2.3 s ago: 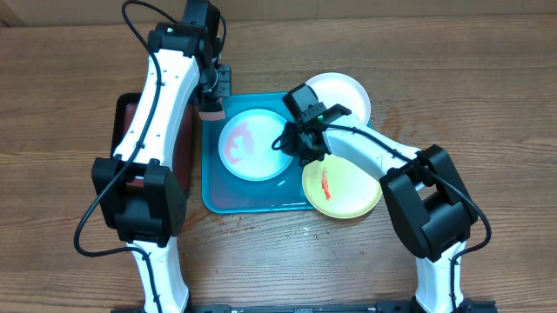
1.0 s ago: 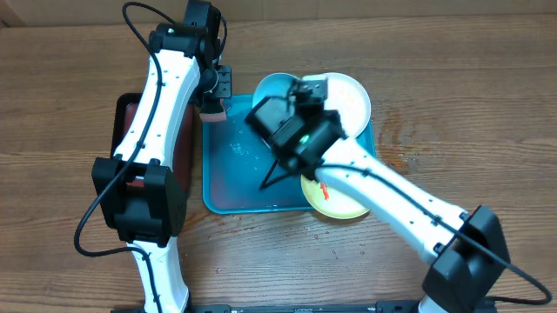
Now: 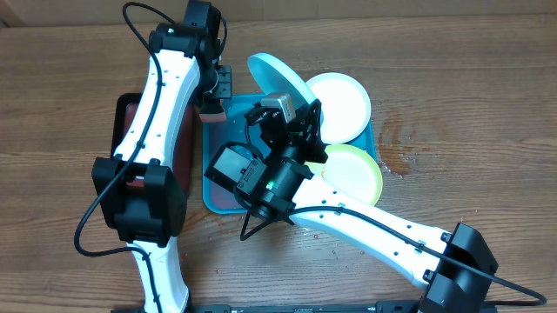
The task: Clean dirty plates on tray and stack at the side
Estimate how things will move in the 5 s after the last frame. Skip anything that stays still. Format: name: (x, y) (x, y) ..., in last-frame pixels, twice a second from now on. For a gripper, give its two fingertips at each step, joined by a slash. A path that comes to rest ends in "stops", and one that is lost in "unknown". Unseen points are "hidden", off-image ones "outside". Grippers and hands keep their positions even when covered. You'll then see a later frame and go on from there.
light blue plate: (285, 90) (281, 111) (298, 111) (398, 100) (429, 130) (431, 138) stops
yellow plate: (341, 181) (341, 181) (341, 181) (341, 181) (341, 181) (341, 181) (341, 181) (341, 181) (341, 181) (316, 180) (283, 170)
robot's right gripper: (322, 106)/(322, 106) (319, 121)/(320, 121) (336, 117)/(336, 117) (446, 118)/(446, 118) (458, 162)/(458, 162) (444, 168)/(451, 177) (402, 160)/(414, 168) (377, 189)/(387, 193) (379, 195)/(380, 196) (364, 197)/(364, 197) (316, 168)/(316, 168)

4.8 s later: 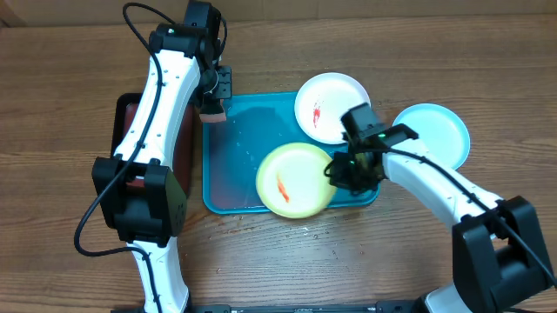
yellow plate: (297, 180) (261, 154) (263, 160) (264, 160) (267, 159) (265, 147) (263, 149) stops
pink sponge: (213, 113) (213, 113) (213, 113) (213, 113) (213, 113) (222, 125) (240, 133) (248, 152) (255, 151) (235, 153) (270, 154)
robot's left gripper: (213, 99)/(214, 99) (213, 99)/(214, 99) (213, 99)/(214, 99) (213, 99)/(214, 99) (213, 99)/(214, 99) (225, 116)/(225, 116) (244, 129)/(244, 129) (250, 146)/(251, 146) (254, 144)/(254, 144) (234, 145)/(234, 145) (271, 147)/(271, 147)
robot's right gripper: (336, 182)/(336, 182) (301, 164)/(301, 164) (294, 160)/(307, 165) (297, 145)/(311, 147) (303, 155)/(306, 156) (302, 156)/(302, 156) (299, 158)/(299, 158) stops

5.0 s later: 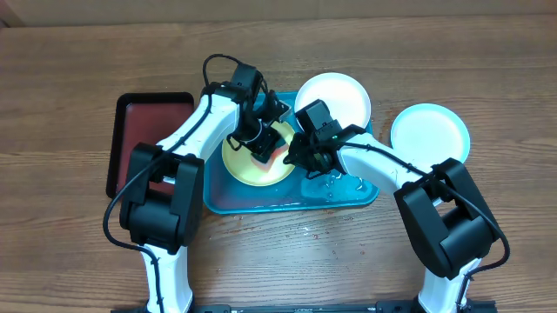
yellow plate: (259, 150) (259, 151) (258, 152) (258, 152) (257, 154) (257, 155) (262, 156) (275, 155) (294, 138) (307, 120) (307, 111)
pink sponge: (270, 154) (270, 154) (271, 155) (261, 148) (246, 158) (253, 154) (238, 120) (225, 111) stops
robot's left gripper: (271, 147)/(271, 147) (236, 138)/(236, 138) (259, 166)/(259, 166) (260, 135)/(261, 135) (234, 154)/(234, 154) (271, 160)/(272, 160) (227, 95)/(227, 95) (226, 103)/(226, 103) stops
robot's right gripper: (297, 158)/(297, 158) (297, 158)/(297, 158) (295, 159)/(296, 159) (295, 158)/(296, 158) (295, 159)/(295, 159) (295, 159)/(295, 159) (298, 161)/(299, 161) (318, 154)/(318, 154) (326, 138)/(326, 138) (338, 128)/(338, 128) (340, 128)/(340, 128)

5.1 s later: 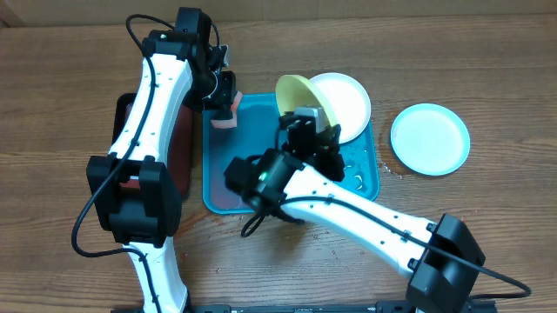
yellow plate: (307, 109) (355, 110) (395, 100) (434, 130) (430, 138) stops
white plate: (332, 108) (332, 108) (332, 108) (332, 108) (332, 108) (332, 108) (332, 108) (325, 123) (309, 145) (299, 156) (299, 156)
robot's right gripper: (343, 129)/(343, 129) (388, 123)/(388, 123) (435, 119)/(435, 119) (469, 153)/(469, 153) (452, 151)/(462, 159) (387, 104)/(398, 112) (357, 115)/(369, 122) (355, 136)/(361, 139) (335, 168)/(336, 168) (321, 153)/(342, 151) (327, 143)/(341, 140)

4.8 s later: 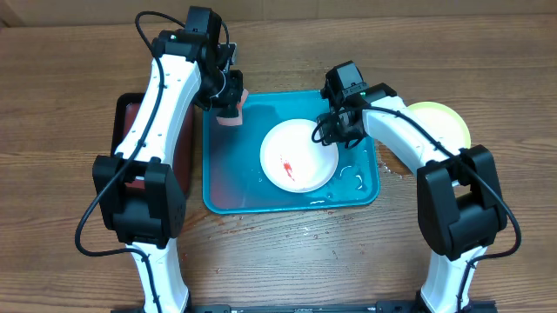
white plate: (299, 156) (298, 156) (292, 150) (286, 144) (281, 140) stops
pink sponge: (232, 110) (232, 110) (240, 122) (249, 133) (256, 143) (260, 145) (264, 147) (267, 152) (276, 147) (271, 143) (276, 144)
robot's left gripper: (233, 102)/(233, 102) (233, 102)/(233, 102) (247, 102)/(247, 102) (258, 118)/(258, 118) (259, 133)/(259, 133) (283, 135)/(283, 135) (259, 136)/(259, 136) (279, 140)/(279, 140) (276, 134)/(276, 134) (263, 123)/(264, 123) (295, 145)/(295, 145)
robot's right gripper: (323, 136)/(343, 132) (332, 146)/(333, 146) (321, 152)/(321, 152) (317, 153)/(317, 153) stops

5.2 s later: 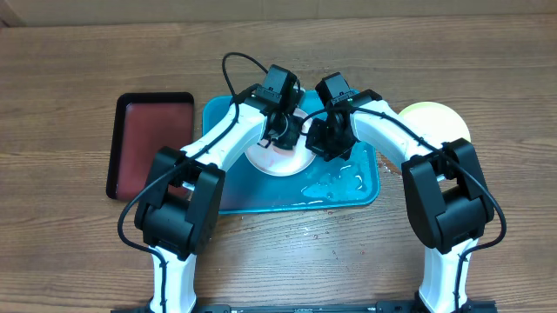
white plate: (281, 141) (280, 141) (280, 141) (280, 142) (280, 142) (279, 143) (278, 144) (274, 147) (271, 153) (269, 155) (268, 158)
pink sponge: (285, 144) (262, 149) (275, 156) (268, 158) (270, 155) (263, 146) (288, 162) (285, 148) (267, 154) (276, 162) (264, 160)
robot's left gripper: (288, 132)/(288, 132) (265, 138)/(265, 138) (285, 133)/(285, 133) (265, 142)/(265, 142) (287, 127)/(288, 127) (263, 132)/(263, 132) (293, 153)/(294, 154) (285, 135)/(285, 135) (261, 140)/(261, 140) (294, 146)/(294, 146) (255, 147)/(255, 147)
robot's right gripper: (316, 153)/(316, 153) (316, 153)/(316, 153) (316, 154)/(316, 154) (316, 154)/(316, 154) (316, 154)/(316, 154) (315, 153)/(315, 153) (312, 155)/(312, 155) (309, 156)/(309, 156) (308, 158)/(308, 158) stops

